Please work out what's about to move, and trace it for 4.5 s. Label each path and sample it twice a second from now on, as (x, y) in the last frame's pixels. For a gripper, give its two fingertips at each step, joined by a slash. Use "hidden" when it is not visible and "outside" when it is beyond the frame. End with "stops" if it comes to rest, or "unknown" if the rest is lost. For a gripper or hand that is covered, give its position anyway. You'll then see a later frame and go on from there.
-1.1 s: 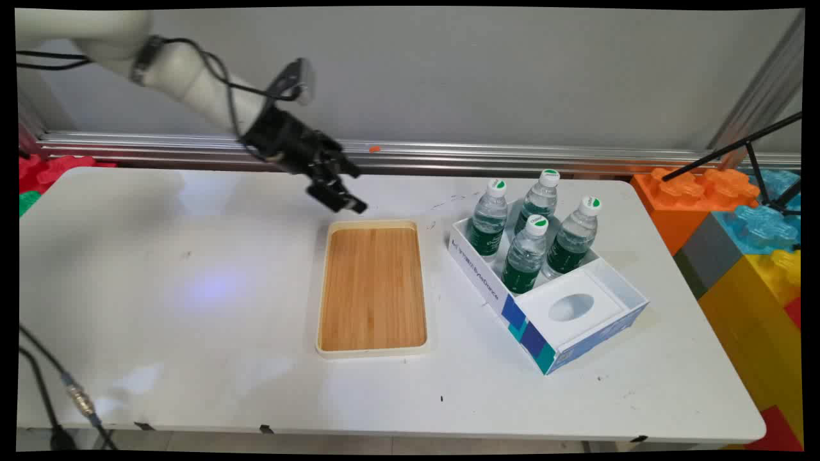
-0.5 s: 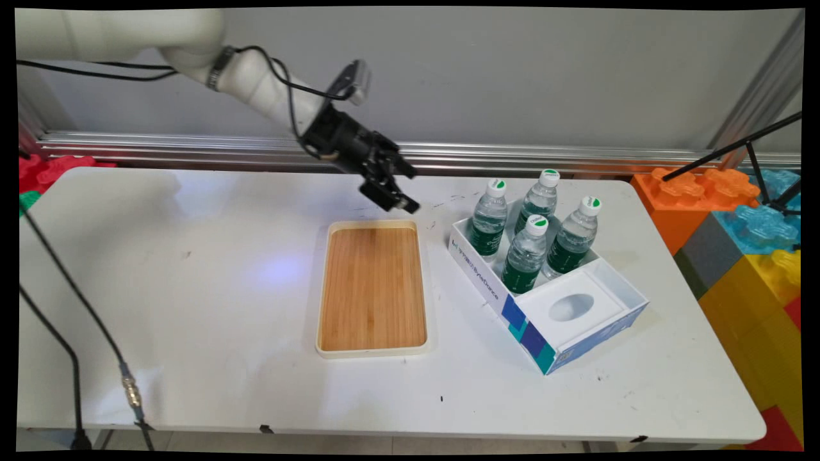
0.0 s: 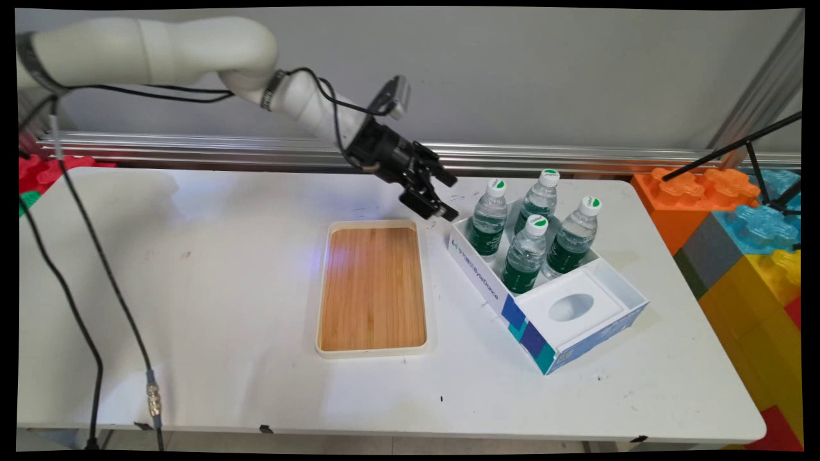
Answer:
clear water bottle with green label: (488, 220) (488, 220) (488, 220) (488, 221) (490, 208) (493, 182) (436, 155) (408, 163) (391, 185) (375, 205)
black robot gripper: (455, 215)/(454, 182) (479, 222)/(475, 190) (491, 228)/(488, 196) (497, 233)/(494, 204) (502, 220)/(498, 194) (507, 194)/(503, 168) (449, 165)/(448, 140) (419, 172)/(418, 147) (402, 192)/(399, 168) (386, 211)/(382, 187)

